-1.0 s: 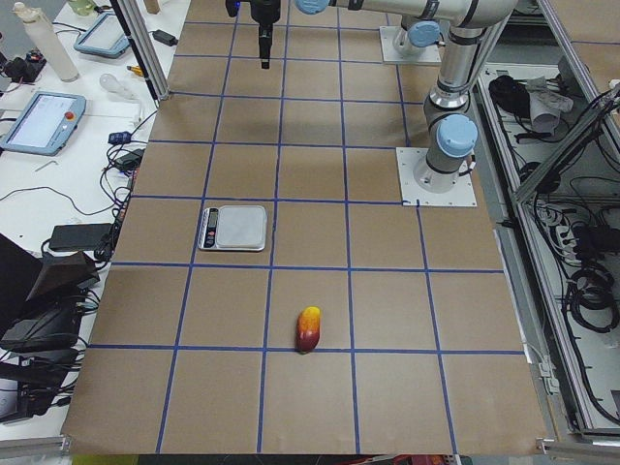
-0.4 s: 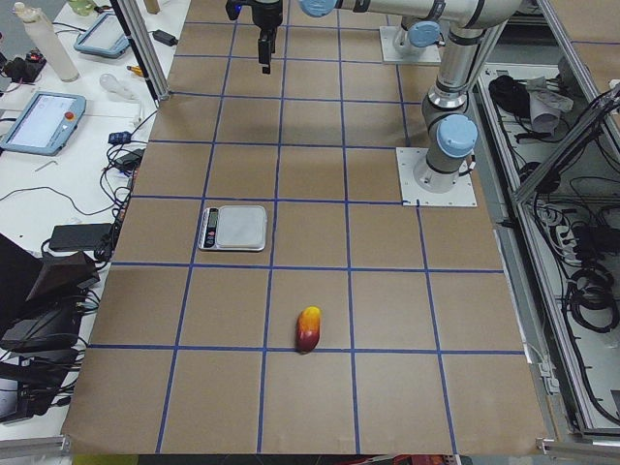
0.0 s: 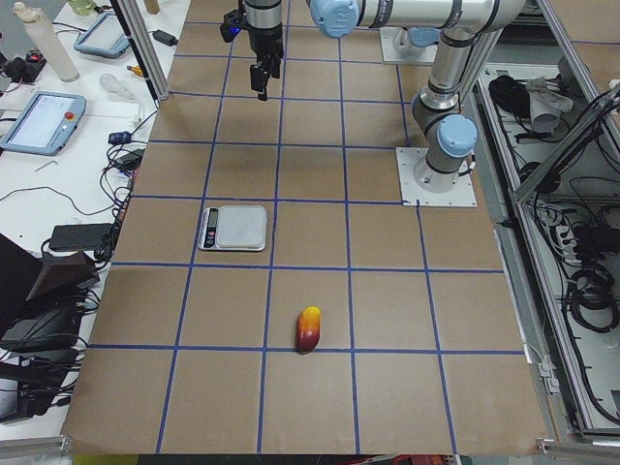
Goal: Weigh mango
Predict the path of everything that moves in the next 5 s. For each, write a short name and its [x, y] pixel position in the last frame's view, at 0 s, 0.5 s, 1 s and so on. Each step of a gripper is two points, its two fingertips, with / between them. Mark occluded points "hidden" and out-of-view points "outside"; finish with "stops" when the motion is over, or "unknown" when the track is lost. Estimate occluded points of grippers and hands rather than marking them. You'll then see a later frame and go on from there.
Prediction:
red and yellow mango: [308, 329] [308, 329] [308, 329] [308, 329] [308, 329] [308, 329] [308, 329] [307, 329] [303, 326] [271, 298] [243, 253]
black two-finger gripper: [263, 100]/[276, 78] [264, 169]/[290, 147] [267, 230]/[302, 212] [277, 275]/[312, 265] [286, 319]/[322, 317] [290, 333]/[325, 335] [292, 335]/[323, 337] [293, 335]/[321, 336] [290, 332]/[315, 333] [258, 304]/[284, 305] [232, 260]/[256, 259]

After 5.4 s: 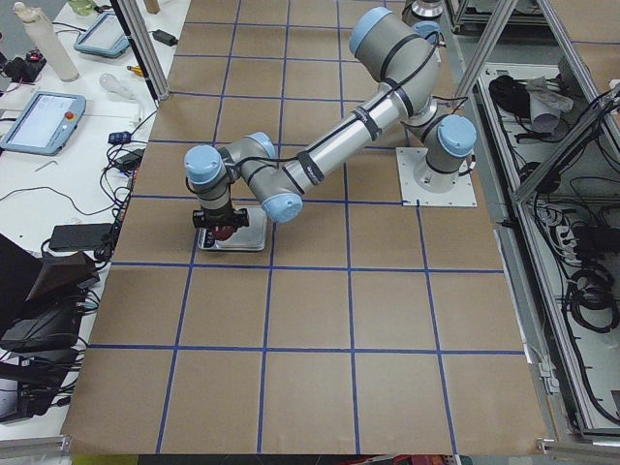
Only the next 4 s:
black two-finger gripper: [213, 229]/[235, 227] [216, 228]/[238, 226] [218, 227]/[240, 225] [221, 223]/[245, 220] [229, 206]/[261, 200] [252, 181]/[285, 170] [288, 150]/[317, 130] [294, 122]/[314, 101] [292, 95]/[303, 75]

